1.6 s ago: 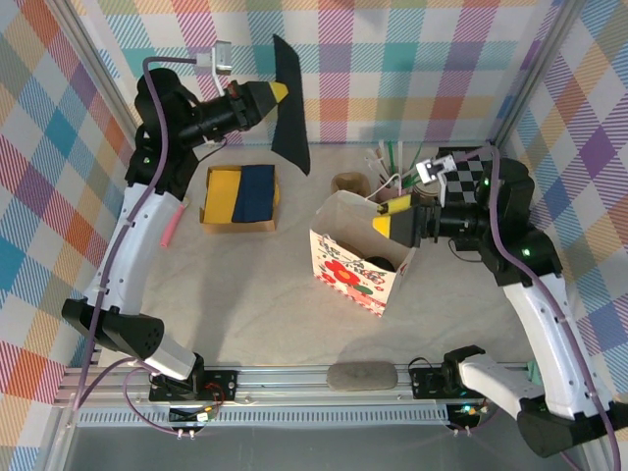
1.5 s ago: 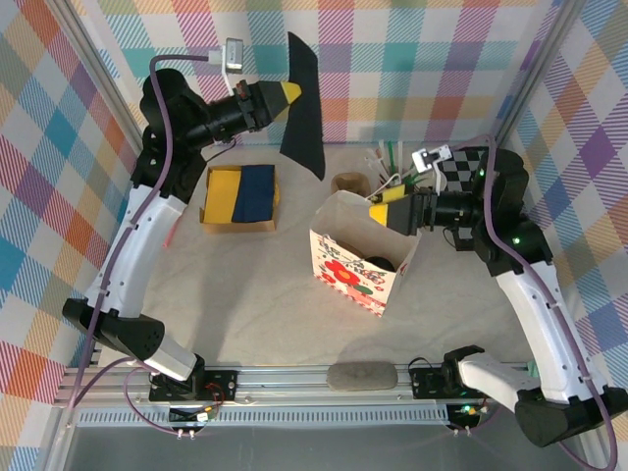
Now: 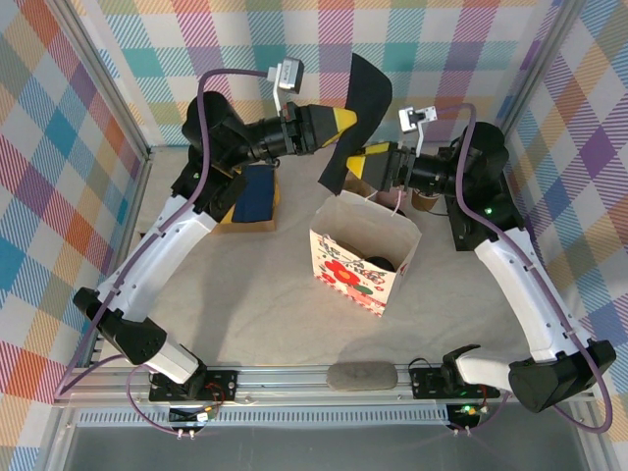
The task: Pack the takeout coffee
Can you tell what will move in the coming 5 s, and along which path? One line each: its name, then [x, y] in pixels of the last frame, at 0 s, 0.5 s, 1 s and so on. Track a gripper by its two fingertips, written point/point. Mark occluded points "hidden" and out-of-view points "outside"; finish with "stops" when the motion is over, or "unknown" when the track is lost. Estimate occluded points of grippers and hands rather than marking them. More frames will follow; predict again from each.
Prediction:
black napkin: [358, 118] [357, 127] [356, 135] [352, 168] [344, 181] [349, 193] [344, 198] [341, 200] [341, 200] [339, 216] [339, 224]
robot's left gripper: [355, 118]/[355, 117] [357, 117]/[357, 117] [361, 129]/[361, 129] [352, 150]/[352, 150] [350, 172]/[350, 172] [353, 198]/[353, 198] [333, 209]/[341, 210] [323, 199]/[340, 203] [320, 176]/[343, 185] [350, 210]/[369, 220] [334, 213]/[354, 223]
robot's right gripper: [350, 161]/[356, 153] [347, 156]/[345, 145] [358, 162]/[362, 150] [401, 200]/[423, 184] [396, 203]/[417, 191] [396, 208]/[417, 196] stops

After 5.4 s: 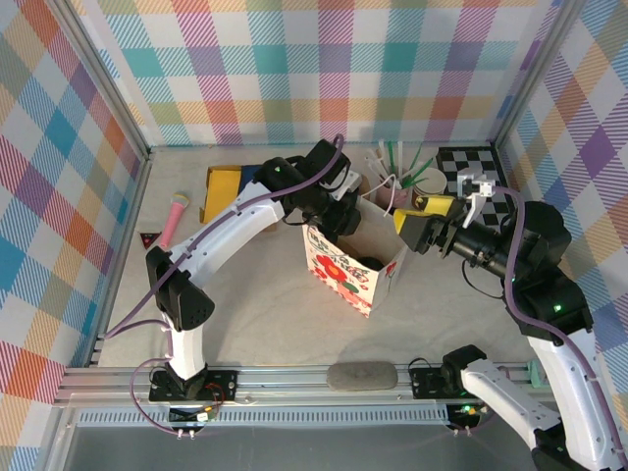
black napkin: [339, 226] [339, 229] [347, 236] [356, 241] [354, 238] [352, 244] [349, 249] [344, 252] [339, 252] [334, 251] [327, 248]
floral paper bag: [354, 252] [351, 252] [349, 250] [349, 250] [349, 249] [346, 251] [343, 253] [338, 255] [335, 256] [329, 255] [318, 250]
robot's left gripper: [331, 214]/[351, 225] [327, 210]/[349, 222] [321, 175]/[350, 190] [318, 182]/[348, 194] [260, 192]/[289, 190] [252, 245]/[276, 235] [257, 243]/[280, 234] [270, 240]/[292, 231] [282, 237]/[303, 229] [287, 222]/[309, 214] [271, 220]/[293, 210]
robot's right gripper: [395, 211]/[416, 199] [392, 211]/[413, 201] [391, 213]/[412, 202] [390, 212]/[414, 205] [390, 218]/[419, 216] [411, 225]/[439, 230] [382, 245]/[406, 247] [367, 256]/[390, 257] [361, 259]/[382, 260] [355, 247]/[376, 248] [355, 242]/[379, 243]

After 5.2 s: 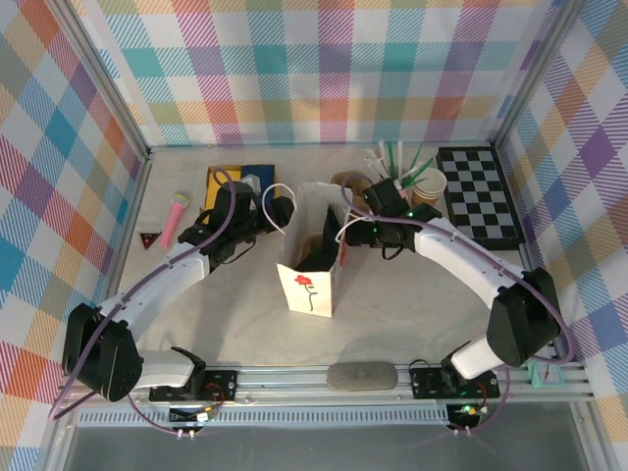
black napkin: [325, 247] [320, 244] [315, 242] [298, 242] [273, 245] [263, 262] [268, 265] [267, 263] [282, 259] [321, 244] [321, 239]
floral paper bag: [313, 248] [309, 247] [305, 245] [288, 247] [262, 252] [259, 258] [260, 265] [258, 265] [273, 260] [310, 243] [310, 241]
robot's left gripper: [267, 216]/[290, 207] [260, 225]/[282, 215] [246, 216]/[271, 207] [218, 219]/[247, 212] [198, 216]/[229, 210] [203, 217]/[234, 212] [206, 216]/[236, 211] [207, 216]/[236, 211] [216, 211]/[246, 207] [232, 211]/[261, 210] [216, 215]/[250, 217]
robot's right gripper: [352, 236]/[375, 236] [343, 224]/[366, 223] [356, 218]/[386, 216] [369, 210]/[407, 206] [385, 205]/[426, 198] [380, 211]/[419, 201] [331, 234]/[359, 230] [312, 250]/[326, 249] [326, 227]/[327, 227] [340, 207]/[341, 206] [348, 201]/[349, 201]

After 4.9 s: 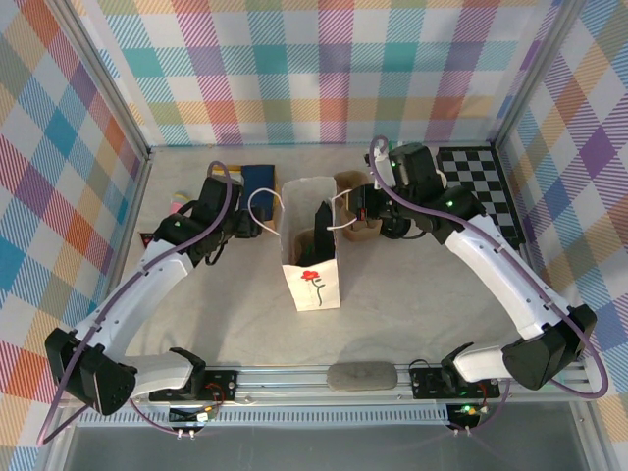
robot's left gripper: [221, 213]/[254, 215] [206, 215]/[243, 216] [195, 207]/[236, 205] [180, 211]/[221, 206] [181, 216]/[222, 210] [181, 229]/[222, 224] [175, 253]/[215, 245] [171, 269]/[211, 259] [160, 279]/[199, 264] [161, 279]/[199, 264] [160, 275]/[198, 259]
robot's right gripper: [348, 201]/[349, 201] [348, 204]/[352, 204] [336, 201]/[369, 197] [358, 195]/[394, 186] [393, 210]/[435, 197] [406, 235]/[447, 225] [413, 253]/[452, 247] [424, 264]/[463, 263] [417, 268]/[454, 265] [420, 254]/[457, 254] [424, 247]/[462, 249]

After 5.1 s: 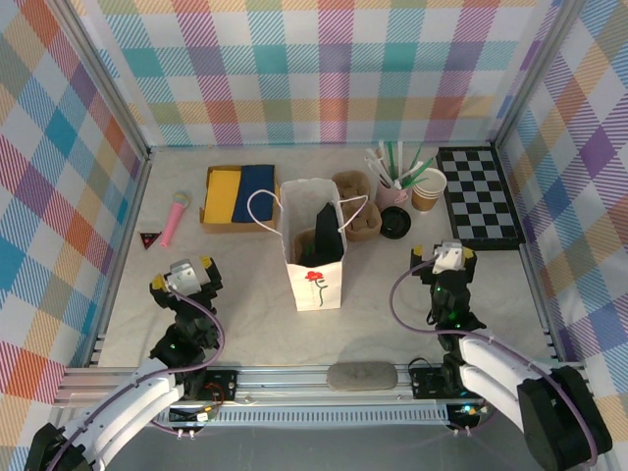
robot's left gripper: [161, 274]/[199, 259] [163, 272]/[200, 257] [164, 270]/[201, 255] [163, 268]/[200, 253] [164, 266]/[200, 251] [171, 265]/[207, 252] [180, 254]/[215, 243] [189, 242]/[225, 235] [197, 227]/[231, 225] [197, 231]/[230, 228] [199, 232]/[231, 229]
robot's right gripper: [423, 247]/[460, 249] [418, 246]/[455, 247] [412, 239]/[448, 238] [414, 233]/[451, 232] [416, 235]/[452, 234] [416, 224]/[451, 223] [415, 227]/[448, 227] stops

